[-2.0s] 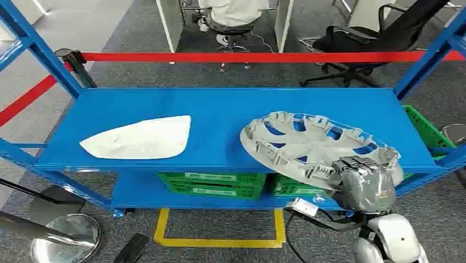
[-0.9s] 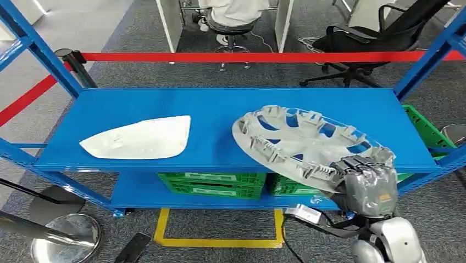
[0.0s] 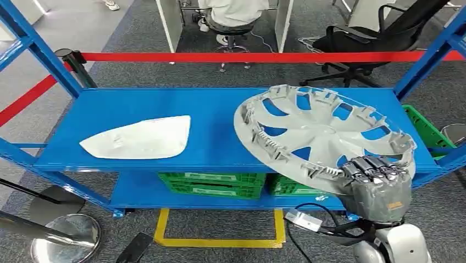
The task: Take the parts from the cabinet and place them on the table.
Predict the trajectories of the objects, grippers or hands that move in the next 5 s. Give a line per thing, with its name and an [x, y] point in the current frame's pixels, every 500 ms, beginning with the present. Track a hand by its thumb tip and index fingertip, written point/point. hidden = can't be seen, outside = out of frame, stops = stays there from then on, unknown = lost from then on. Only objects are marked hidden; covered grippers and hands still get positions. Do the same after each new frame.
gray plastic wheel cover: [325, 140] [326, 140] [323, 143] [318, 144] [317, 146] [318, 147] [319, 147] [325, 148] [326, 151] [321, 153] [322, 154]
right robot hand: [341, 185]/[341, 168] [342, 185]/[343, 169] [341, 187]/[341, 170] [339, 189]/[340, 172] [341, 191]/[342, 174] [344, 193]/[346, 176] [347, 195]/[349, 178] [351, 195]/[353, 179] [353, 197]/[355, 180] stops

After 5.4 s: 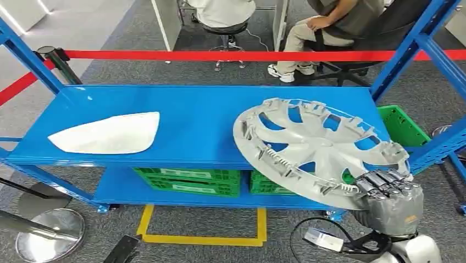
gray plastic wheel cover: [323, 154] [327, 152] [328, 153] [327, 155] [325, 155] [328, 153] [325, 153] [319, 153] [296, 159] [286, 163] [268, 170]
right robot hand: [355, 199]/[356, 182] [356, 198]/[357, 180] [356, 199]/[358, 181] [357, 200]/[358, 182] [356, 201]/[358, 183] [358, 199]/[359, 181] [357, 200]/[358, 182] [343, 203]/[363, 178] [322, 207]/[347, 181] [313, 214]/[336, 185] [301, 217]/[323, 187]

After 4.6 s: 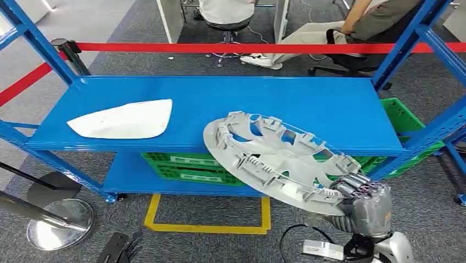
gray plastic wheel cover: [285, 163] [264, 172] [242, 180] [239, 180] [237, 180] [235, 180] [234, 180] [233, 181] [229, 182] [220, 189] [216, 183]
right robot hand: [312, 215]/[334, 186] [299, 218]/[320, 187] [285, 220]/[306, 187] [284, 221]/[304, 188] [282, 223]/[303, 188] [281, 224]/[301, 189] [281, 224]/[301, 189] [281, 224]/[299, 189] [278, 224]/[296, 189] [268, 228]/[286, 194] [265, 221]/[281, 187]
left robot hand: [139, 248]/[141, 232] [139, 248]/[141, 232] [138, 248]/[141, 232] [138, 248]/[140, 232] [138, 248]/[139, 232] [137, 248]/[139, 232] [136, 248]/[137, 232] [137, 248]/[138, 232] [133, 251]/[134, 235] [121, 257]/[122, 242] [122, 258]/[123, 242]

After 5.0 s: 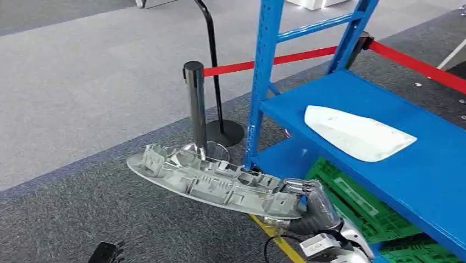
gray plastic wheel cover: [216, 183] [212, 184] [208, 185] [204, 189] [200, 193] [201, 197] [205, 199] [200, 195] [202, 194] [204, 193] [199, 193]
right robot hand: [265, 221]/[281, 187] [262, 220]/[278, 187] [259, 220]/[275, 186] [257, 223]/[271, 188] [255, 226]/[267, 191] [255, 229]/[265, 194] [255, 229]/[266, 195] [249, 224]/[261, 189] stops
left robot hand: [122, 258]/[123, 242] [120, 259]/[120, 243] [117, 259]/[116, 244] [116, 249]/[114, 234] [114, 239]/[112, 224] [111, 231]/[105, 216] outside [156, 262]/[151, 259] outside outside outside

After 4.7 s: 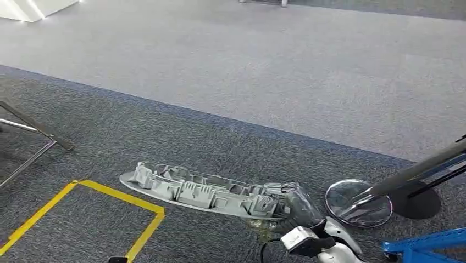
gray plastic wheel cover: [205, 193] [196, 193] [186, 194] [186, 199] [186, 204] [187, 206] [188, 202] [188, 198] [185, 200] stops
right robot hand: [250, 223]/[264, 190] [245, 222]/[257, 189] [240, 221]/[250, 187] [240, 226]/[250, 191] [240, 231]/[249, 195] [240, 234]/[249, 198] [240, 230]/[251, 194] [240, 227]/[251, 190] [238, 226]/[247, 191] stops

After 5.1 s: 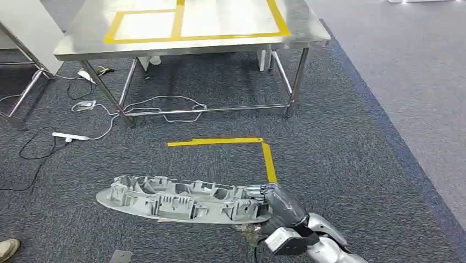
right robot hand: [237, 228]/[246, 193] [235, 229]/[245, 193] [234, 234]/[245, 198] [233, 235]/[244, 198] [232, 233]/[243, 196] [231, 232]/[242, 196] stops
left robot hand: outside [136, 262]/[135, 255] [141, 262]/[142, 252] [142, 262]/[143, 249] [143, 262]/[144, 251] [120, 262]/[118, 256] outside outside outside outside outside

